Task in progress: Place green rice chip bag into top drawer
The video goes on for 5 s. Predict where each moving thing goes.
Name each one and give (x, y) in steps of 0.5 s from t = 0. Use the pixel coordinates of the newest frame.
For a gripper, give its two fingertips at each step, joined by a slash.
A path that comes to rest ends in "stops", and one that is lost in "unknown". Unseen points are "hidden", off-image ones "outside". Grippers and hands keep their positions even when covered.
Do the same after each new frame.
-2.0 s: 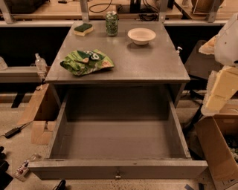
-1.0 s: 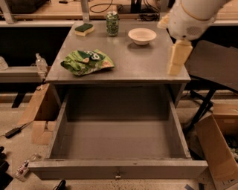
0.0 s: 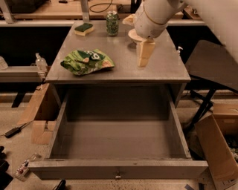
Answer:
robot gripper with yellow fingers: (123, 22)/(141, 67) (101, 25)/(121, 68) (84, 28)/(106, 70) (73, 34)/(95, 72) (68, 45)/(86, 73) (67, 52)/(78, 69) (69, 57)/(76, 67) (68, 56)/(77, 70) (64, 51)/(80, 75) (61, 44)/(86, 78) (64, 46)/(84, 78)

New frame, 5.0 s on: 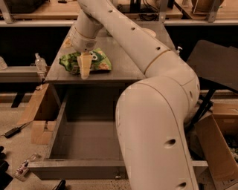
green rice chip bag: (86, 62) (85, 62) (85, 61) (85, 60) (86, 58) (89, 54) (98, 50) (109, 73) (109, 100) (109, 119) (108, 118)
robot gripper with yellow fingers: (64, 46)/(84, 78) (65, 54)/(78, 74) (66, 58)/(75, 73) (67, 58)/(75, 72) (68, 53)/(77, 68) (71, 48)/(80, 63) (77, 42)/(87, 59) (90, 62)/(95, 77) (92, 90)/(96, 103) (93, 108)/(96, 120) (92, 108)/(95, 120)

